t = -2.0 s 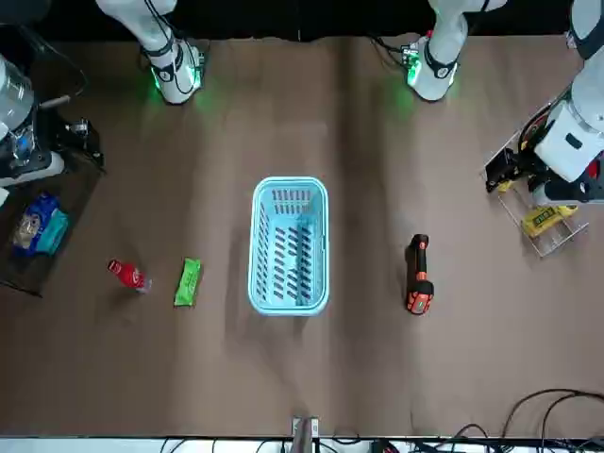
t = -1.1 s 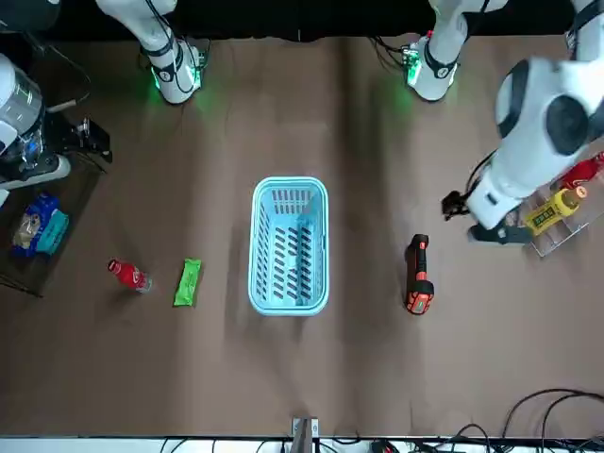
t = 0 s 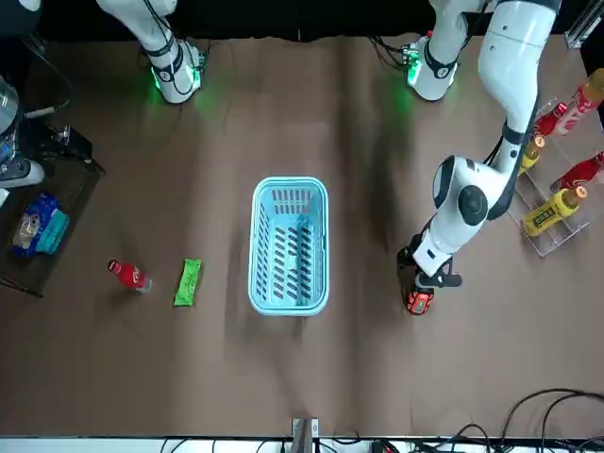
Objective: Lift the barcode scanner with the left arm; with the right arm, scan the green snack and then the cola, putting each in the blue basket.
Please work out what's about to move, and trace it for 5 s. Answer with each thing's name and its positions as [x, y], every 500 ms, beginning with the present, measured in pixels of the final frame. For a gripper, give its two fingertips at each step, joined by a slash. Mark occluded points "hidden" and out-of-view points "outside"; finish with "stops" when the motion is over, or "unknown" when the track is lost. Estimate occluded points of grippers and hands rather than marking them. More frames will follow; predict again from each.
black and orange barcode scanner: [419, 275] [419, 275] [419, 275] [420, 274] [422, 273] [430, 269] [418, 231] [390, 195] [363, 176] [357, 185] [348, 196]
left gripper: [92, 162]/[91, 149] [93, 162]/[91, 149] [92, 160]/[90, 147] [90, 159]/[88, 146] [89, 158]/[87, 145] [106, 171]/[103, 156] [133, 189]/[132, 174] [153, 228]/[152, 214] [172, 273]/[171, 260] [185, 288]/[184, 276] [189, 283]/[188, 272]
right gripper: [401, 261]/[420, 265] [403, 262]/[425, 265] [406, 261]/[427, 263] [409, 261]/[427, 262] [413, 260]/[427, 261] [419, 256]/[434, 258] [404, 213]/[409, 225] [376, 181]/[379, 193] [348, 164]/[352, 176] [342, 174]/[344, 185] [335, 186]/[336, 197]

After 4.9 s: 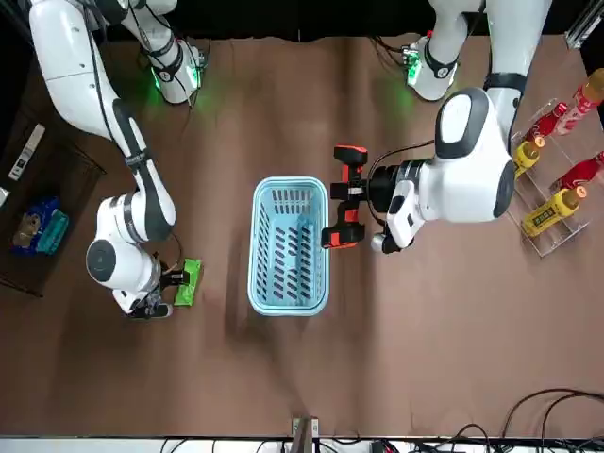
black and orange barcode scanner: [348, 196] [344, 195] [341, 194] [336, 209] [327, 229] [314, 224] [302, 217] [296, 221] [289, 218] [287, 220] [294, 231]
green snack packet: [188, 282] [188, 282] [188, 281] [191, 272] [217, 249] [240, 246] [251, 249] [251, 251] [246, 256] [245, 255] [271, 245]
left gripper: [189, 283]/[188, 272] [190, 282]/[189, 270] [192, 279]/[191, 270] [195, 272]/[195, 265] [217, 250]/[216, 244] [237, 245]/[236, 238] [247, 247]/[247, 240] [248, 249]/[248, 242] [243, 254]/[243, 247] [242, 253]/[242, 247] [270, 242]/[269, 236]
right gripper: [335, 186]/[336, 197] [332, 183]/[332, 194] [329, 181]/[330, 193] [326, 192]/[327, 204] [319, 207]/[321, 220] [305, 203]/[307, 216] [292, 196]/[295, 209] [285, 197]/[288, 211] [277, 194]/[280, 208] [275, 195]/[279, 208] [282, 204]/[286, 218]

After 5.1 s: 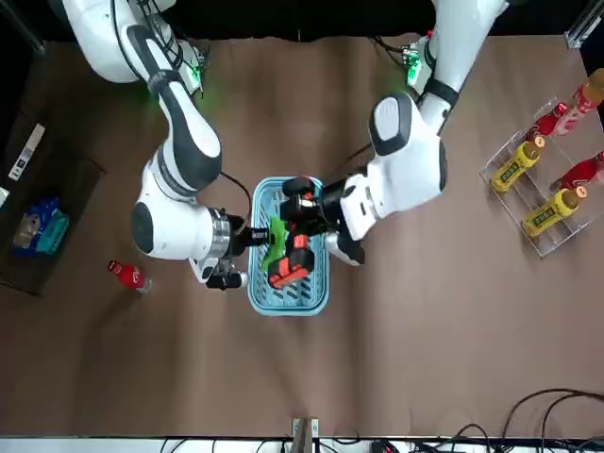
black and orange barcode scanner: [294, 232] [319, 242] [317, 241] [316, 240] [315, 237] [314, 236] [314, 236] [315, 238] [313, 228] [302, 209] [295, 194]
green snack packet: [275, 243] [278, 267] stops
small red cola bottle: [130, 276] [130, 276] [130, 276] [130, 276] [130, 276] [130, 276] [132, 276] [151, 265] [206, 231] [243, 209] [248, 216]
left gripper: [274, 241]/[273, 234] [265, 258]/[264, 248] [157, 273]/[156, 262] [126, 271]/[125, 261] [122, 275]/[122, 264] [128, 274]/[128, 264] [125, 273]/[126, 265] [139, 257]/[141, 249] [188, 224]/[193, 215] [223, 199]/[230, 190] [226, 205]/[234, 195]
right gripper: [283, 206]/[287, 219] [308, 220]/[311, 233] [306, 218]/[309, 231] [305, 216]/[308, 229] [304, 214]/[306, 227] [303, 213]/[305, 227] [303, 213]/[305, 226] [304, 215]/[306, 228] [302, 205]/[304, 219] [292, 186]/[292, 200] [285, 172]/[284, 184]

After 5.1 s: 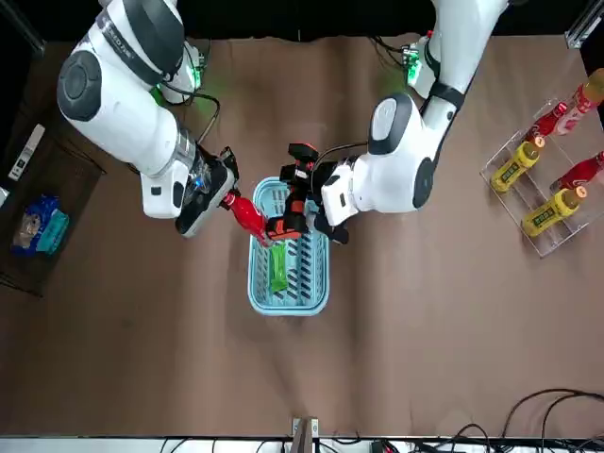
black and orange barcode scanner: [294, 192] [302, 199] [338, 221] [394, 241] [418, 253] [418, 261] [412, 264] stops
small red cola bottle: [248, 217] [252, 215] [266, 211] [285, 217] [292, 225] stops
left gripper: [226, 206]/[234, 196] [231, 204]/[238, 195] [252, 200]/[259, 192] [278, 203]/[288, 199] [287, 209]/[299, 206] [289, 209]/[301, 206] [290, 209]/[303, 207] [291, 210]/[305, 206] [275, 225]/[277, 213] [207, 240]/[207, 225] [171, 228]/[172, 212]
right gripper: [284, 170]/[283, 182] [292, 177]/[291, 190] [327, 202]/[327, 214] [381, 226]/[382, 238] [404, 240]/[412, 249] [406, 246]/[420, 253] [403, 248]/[422, 255] [429, 247]/[433, 259] [454, 205]/[455, 221] [462, 173]/[464, 193] [471, 140]/[474, 162]

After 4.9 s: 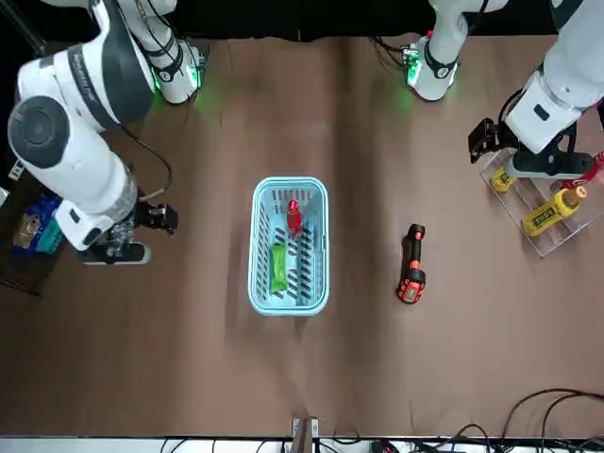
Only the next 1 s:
left gripper: [176, 231]/[176, 215] [144, 205]/[143, 190] [112, 179]/[110, 164]
right gripper: [470, 140]/[473, 161] [475, 143]/[478, 165] [480, 147]/[484, 169]

